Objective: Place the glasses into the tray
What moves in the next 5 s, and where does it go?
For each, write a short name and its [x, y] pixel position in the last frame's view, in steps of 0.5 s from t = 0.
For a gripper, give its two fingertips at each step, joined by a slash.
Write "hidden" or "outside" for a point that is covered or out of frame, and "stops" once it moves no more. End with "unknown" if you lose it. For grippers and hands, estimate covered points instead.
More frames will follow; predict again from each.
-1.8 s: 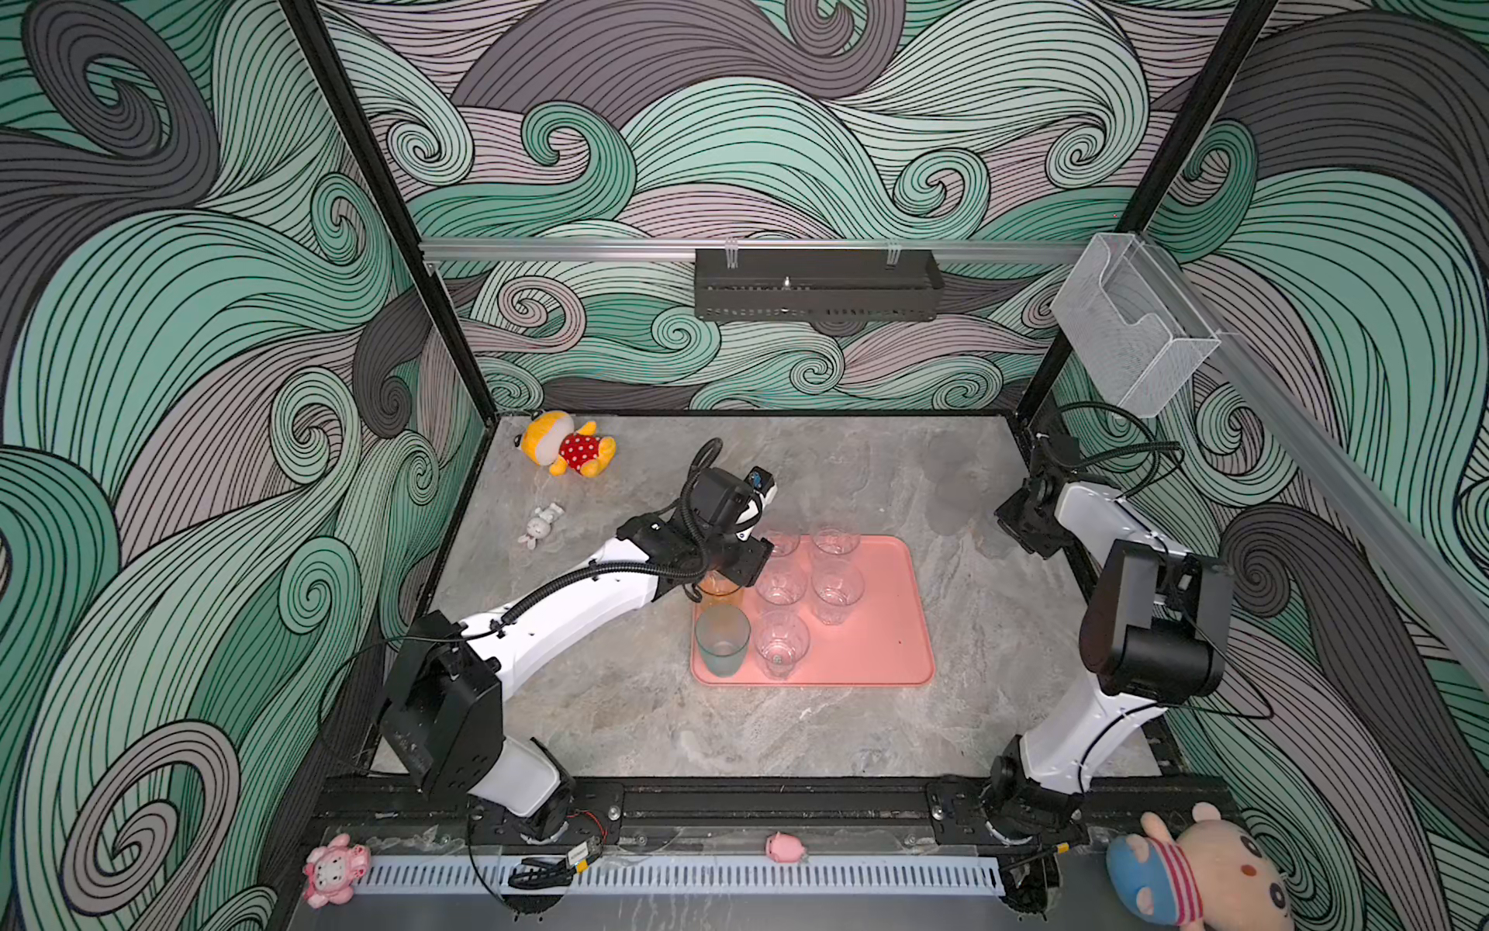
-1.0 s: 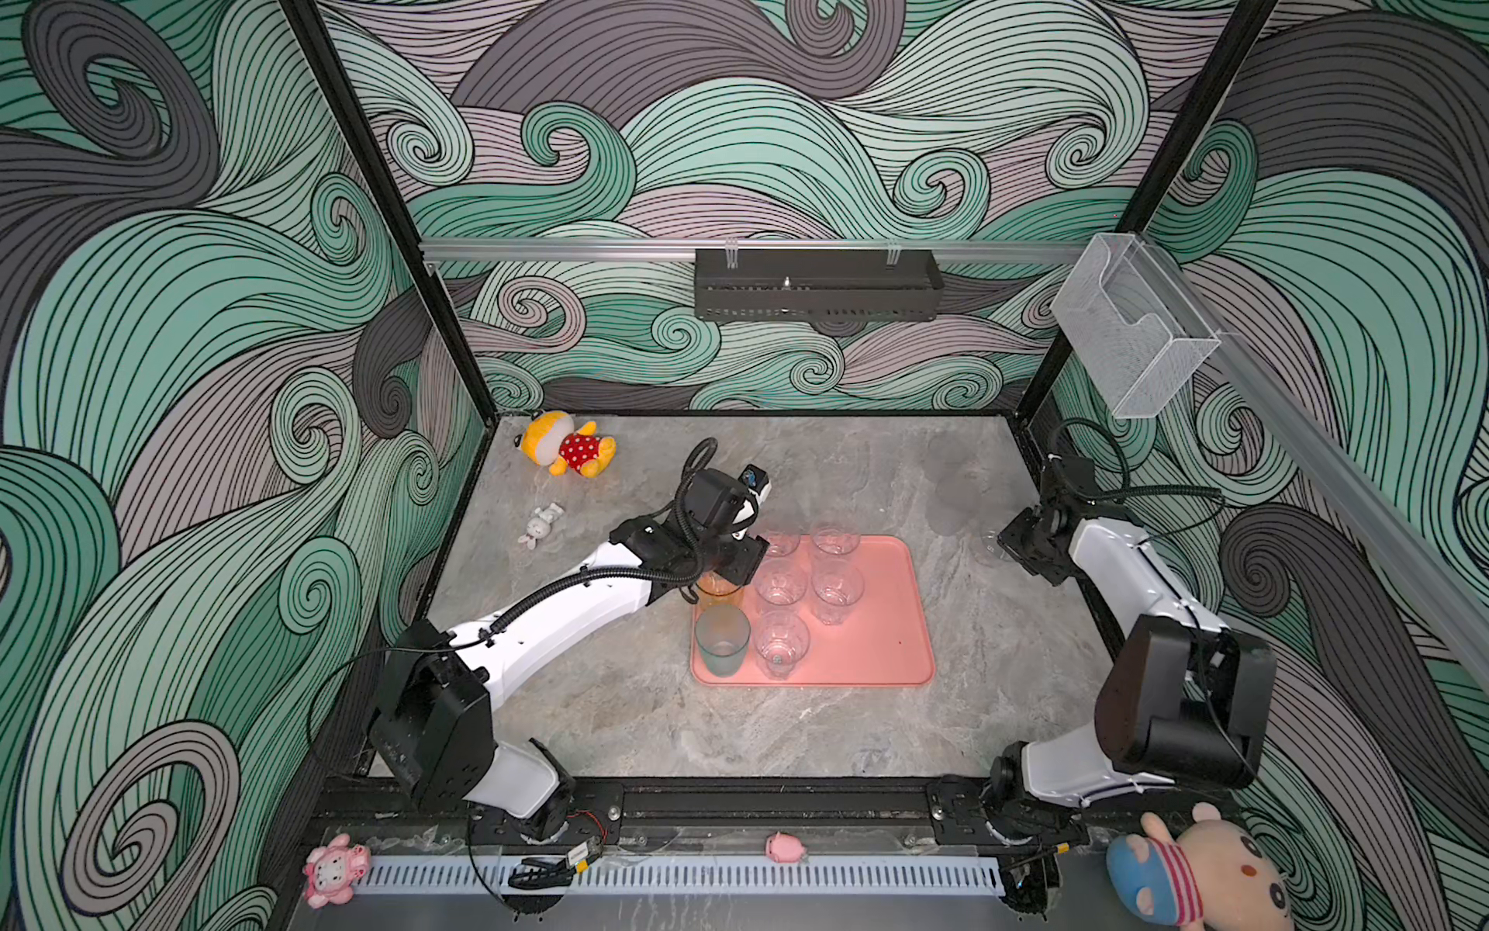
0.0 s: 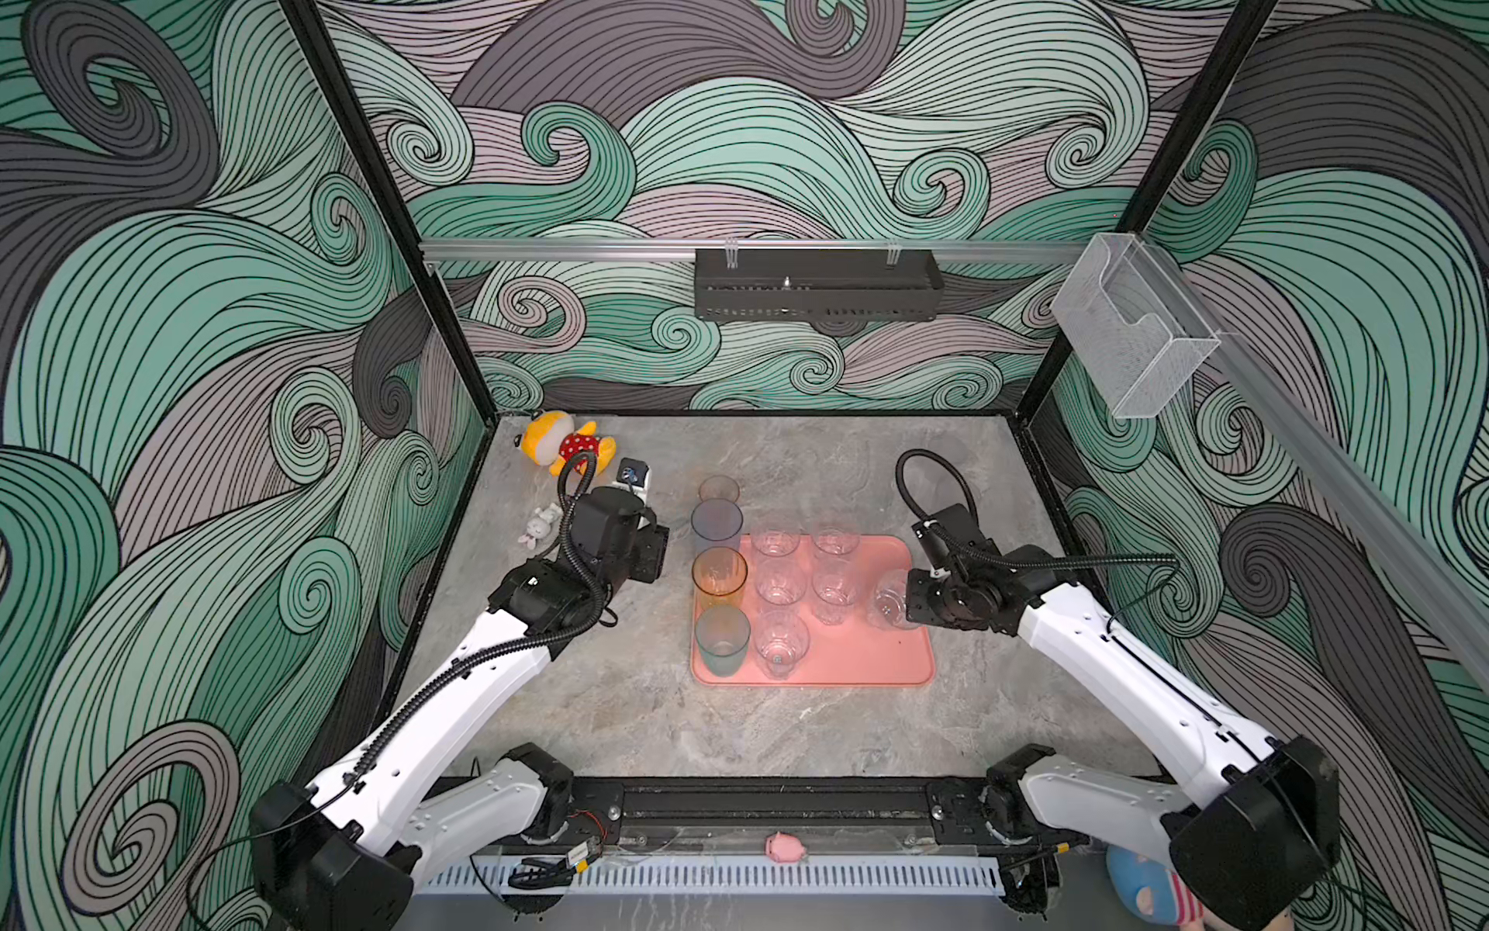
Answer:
clear faceted glass: [891, 600] [883, 625] [861, 641] [841, 647] stops
robot's left gripper: [620, 520]/[660, 529] [616, 527]/[654, 531] [637, 528]/[672, 532] [640, 528]/[674, 533] [636, 530]/[670, 535] [631, 526]/[665, 531] [626, 517]/[663, 523] [626, 519]/[663, 524] [652, 511]/[687, 519] [730, 515]/[760, 532] [750, 518]/[778, 538]
robot's right gripper: [922, 605]/[925, 605] [913, 627]/[916, 627] [892, 639]/[895, 638] [864, 639]/[870, 638] [857, 640]/[864, 638] [867, 588]/[890, 586] [877, 523]/[903, 524] [892, 530]/[917, 533] [966, 504]/[991, 517] [968, 506]/[987, 518] [970, 523]/[972, 524]

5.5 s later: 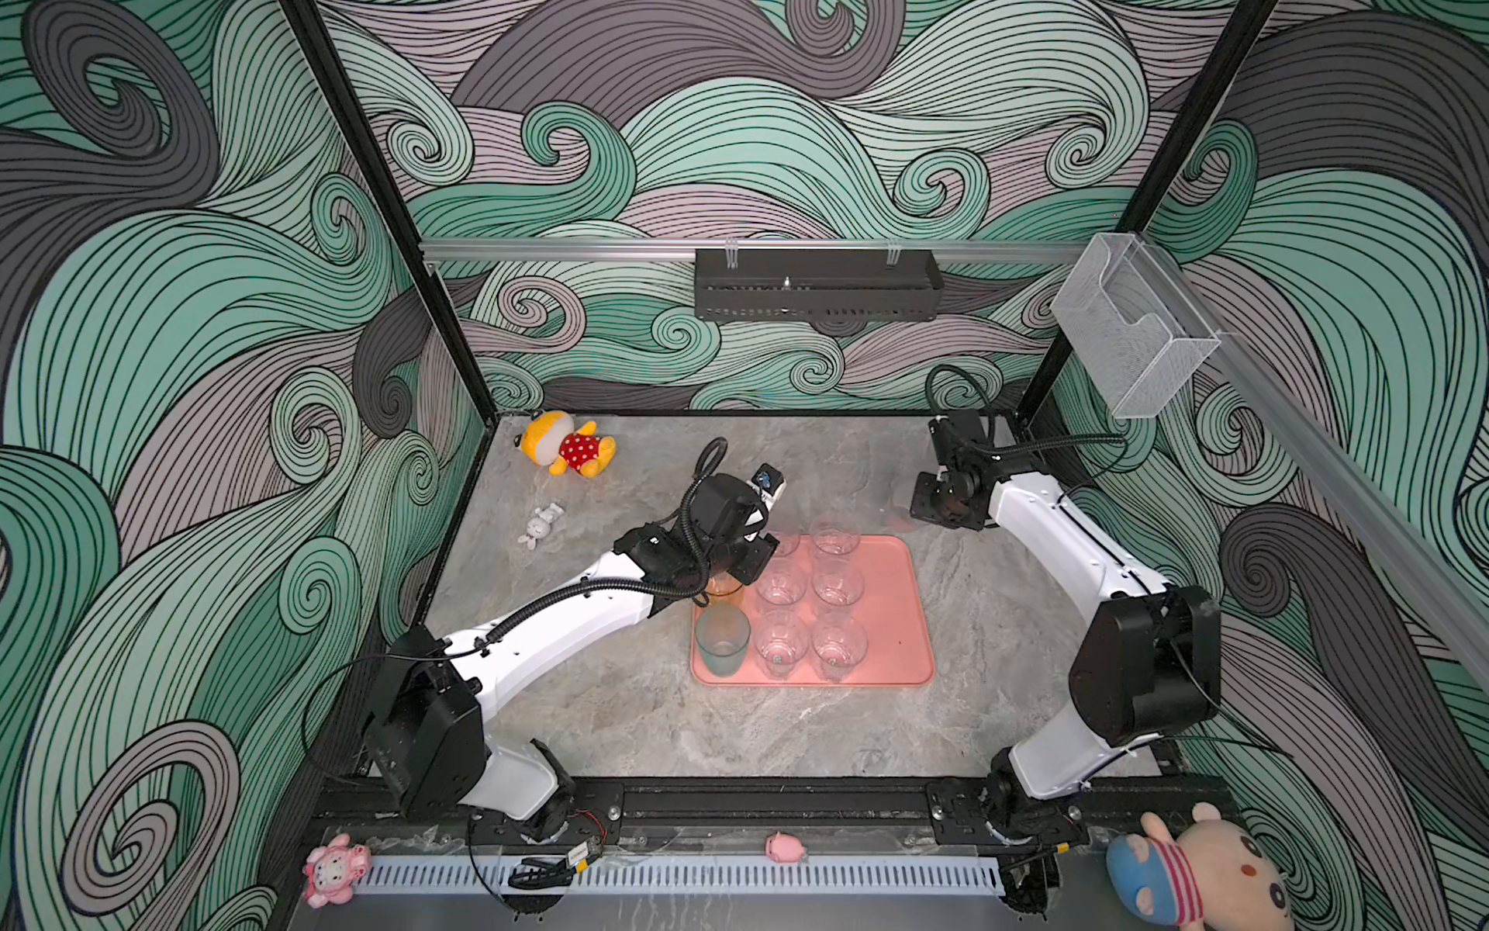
frosted tumbler: [910, 500] [886, 531] stops
frosted tumbler: [945, 461] hidden hidden hidden [945, 461] [945, 461] [943, 461] [939, 464] [935, 486] [935, 530] [914, 561]
robot's left gripper: [744, 521]/[772, 540] [743, 523]/[770, 542] [743, 523]/[771, 542] [741, 526]/[768, 545] [711, 511]/[742, 530] [613, 497]/[653, 498] [606, 510]/[653, 502] [615, 513]/[660, 506] [619, 514]/[663, 507] [624, 507]/[668, 504] [639, 502]/[684, 502]
robot's right gripper: [934, 511]/[936, 512] [912, 538]/[914, 538] [907, 532]/[912, 532] [903, 527]/[923, 528] [945, 465]/[967, 474] [953, 468]/[974, 483] [954, 454]/[973, 471] [947, 464]/[959, 475] [951, 495]/[952, 496] [967, 536]/[970, 538] [926, 599]/[929, 599]

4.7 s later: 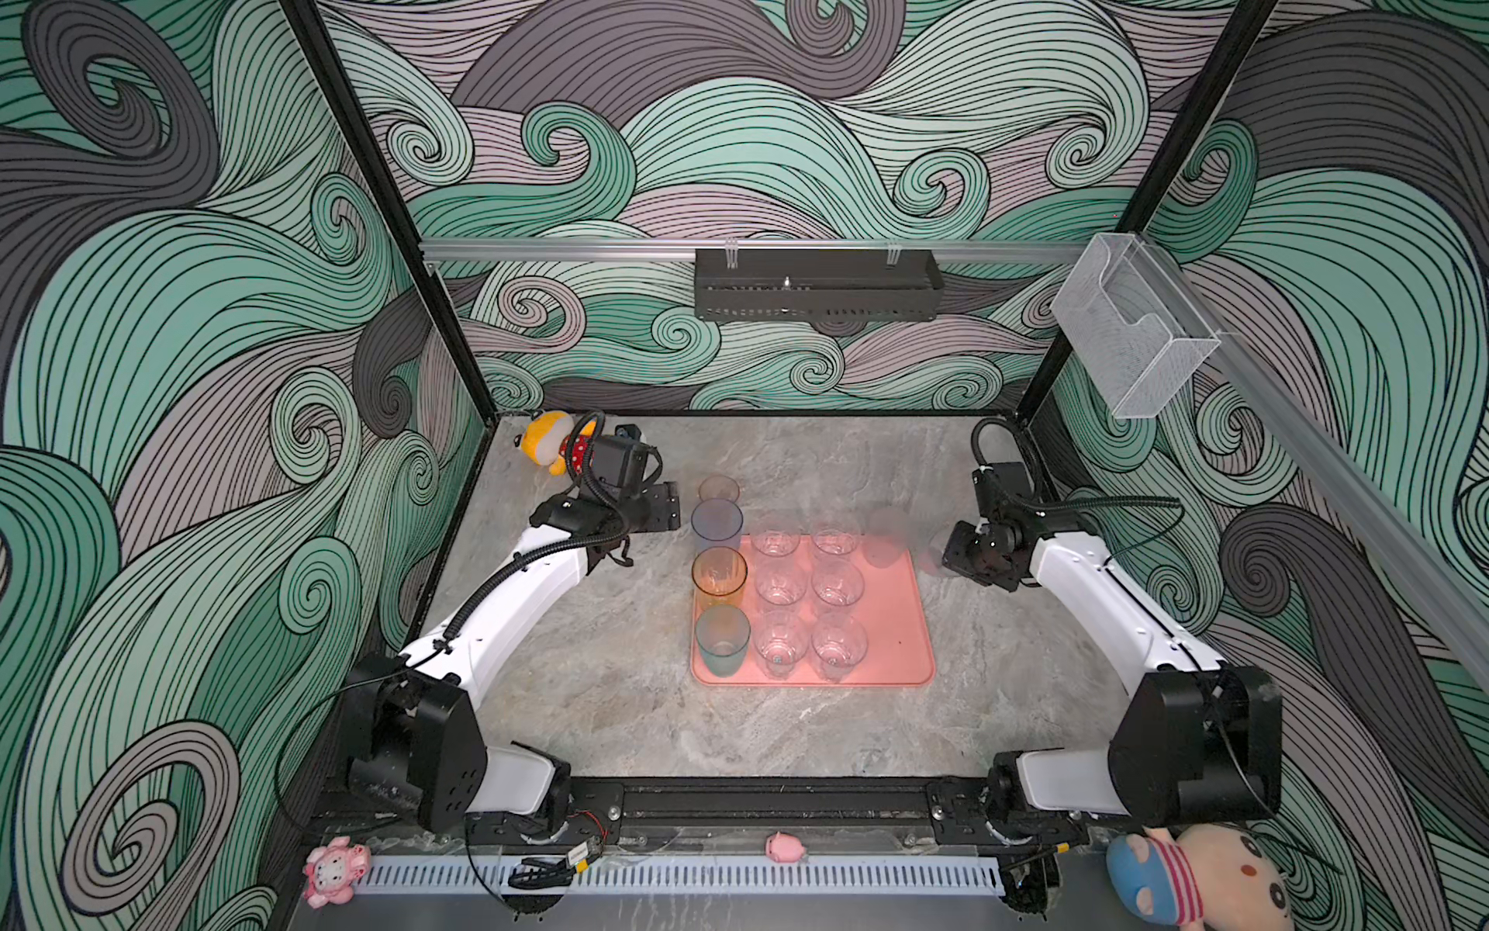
frosted tumbler: [931, 549] [903, 568] [888, 580] stops
pink tinted glass: [719, 500] [719, 500] [719, 500] [719, 500] [719, 500] [719, 500] [719, 500] [718, 497] [715, 487] [712, 476] [725, 453]
robot's left gripper: [630, 501]/[675, 498] [637, 513]/[682, 514] [631, 527]/[676, 528] [631, 526]/[676, 527] [629, 522]/[674, 525] [646, 486]/[682, 488] [670, 487]/[700, 485] [689, 499]/[713, 496] [703, 503]/[709, 502] [700, 477]/[701, 476] [696, 431]/[698, 431]
robot's right gripper: [961, 565]/[964, 566] [910, 597]/[913, 597] [906, 590]/[912, 590] [910, 586]/[916, 587] [904, 580]/[924, 580] [892, 548]/[913, 550] [879, 541]/[899, 543] [879, 543]/[900, 545] [879, 543]/[900, 545] [879, 544]/[900, 546] [864, 518]/[885, 520]

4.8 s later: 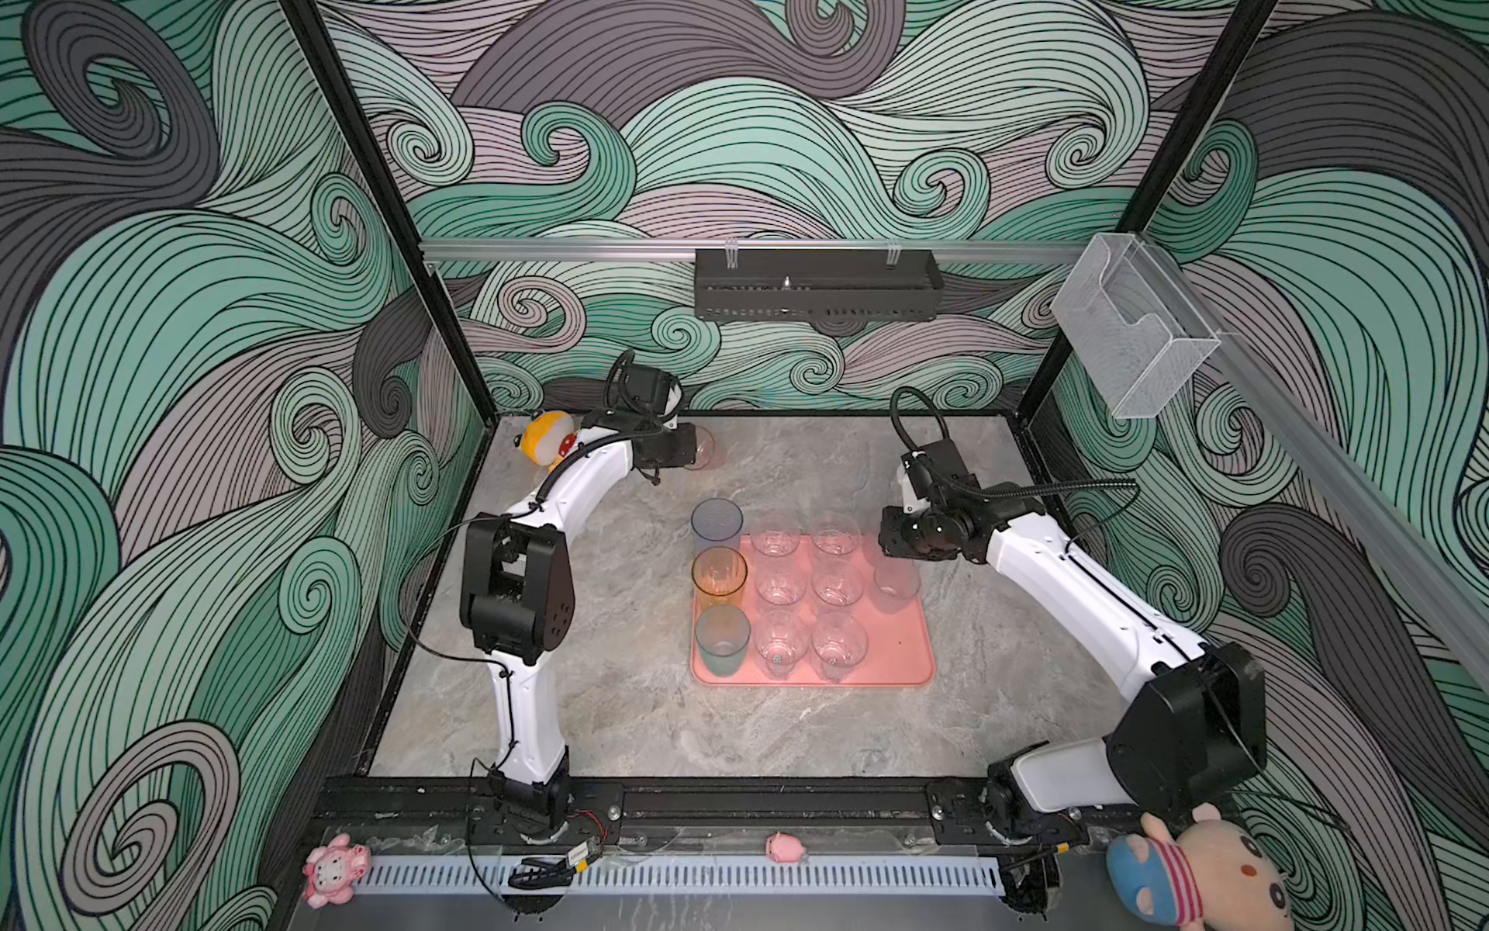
pink tinted glass: [700, 452] [762, 455] [782, 477] [789, 493] [799, 489] [814, 499] [908, 583] [909, 634] [903, 648] stops
robot's left gripper: [687, 449]/[688, 449] [752, 434]/[754, 434] [767, 457]/[768, 458] [769, 482]/[771, 482] [765, 466]/[788, 469] [707, 479]/[739, 487] [623, 496]/[656, 497] [622, 524]/[654, 523] [623, 535]/[654, 534] [617, 537]/[650, 536] [514, 520]/[564, 511]
robot's right gripper: [879, 540]/[900, 542] [828, 475]/[853, 478] [789, 483]/[819, 484] [800, 488]/[814, 488] [821, 482]/[824, 482] [834, 495]/[836, 495] [928, 587]/[930, 587] [936, 648]/[938, 649] [919, 651]/[927, 651] [922, 602]/[953, 606] [965, 530]/[1014, 537]

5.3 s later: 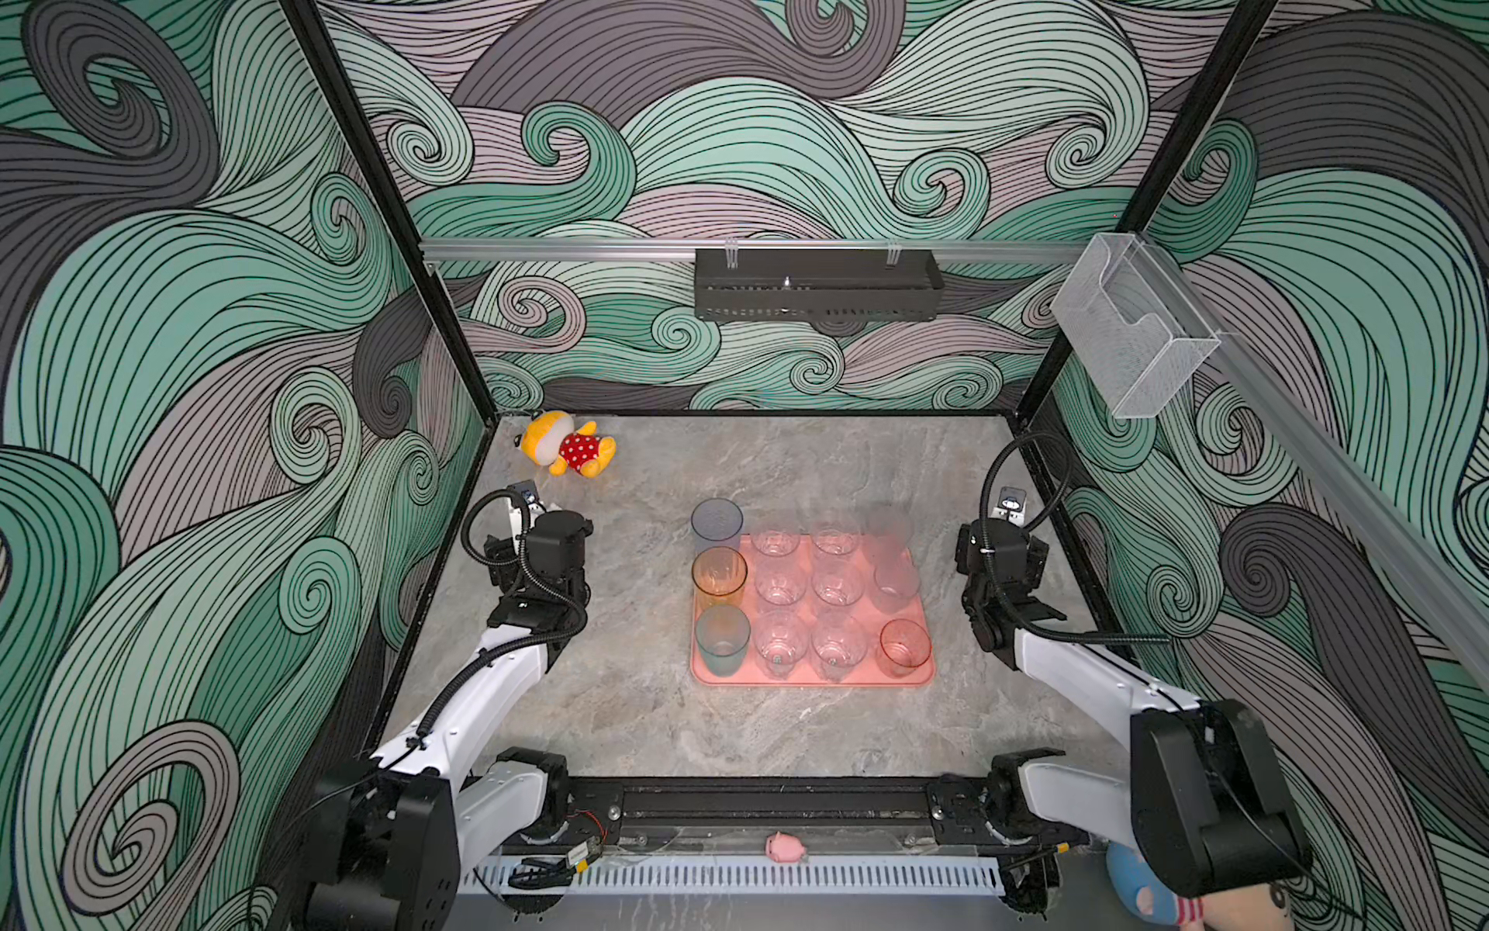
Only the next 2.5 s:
robot's left gripper: [492, 538]/[534, 523] [521, 554]/[561, 543] [534, 543]/[572, 534] stops
robot's right gripper: [980, 527]/[1028, 539] [956, 528]/[1005, 537] [944, 524]/[1002, 533] [940, 536]/[997, 545] stops

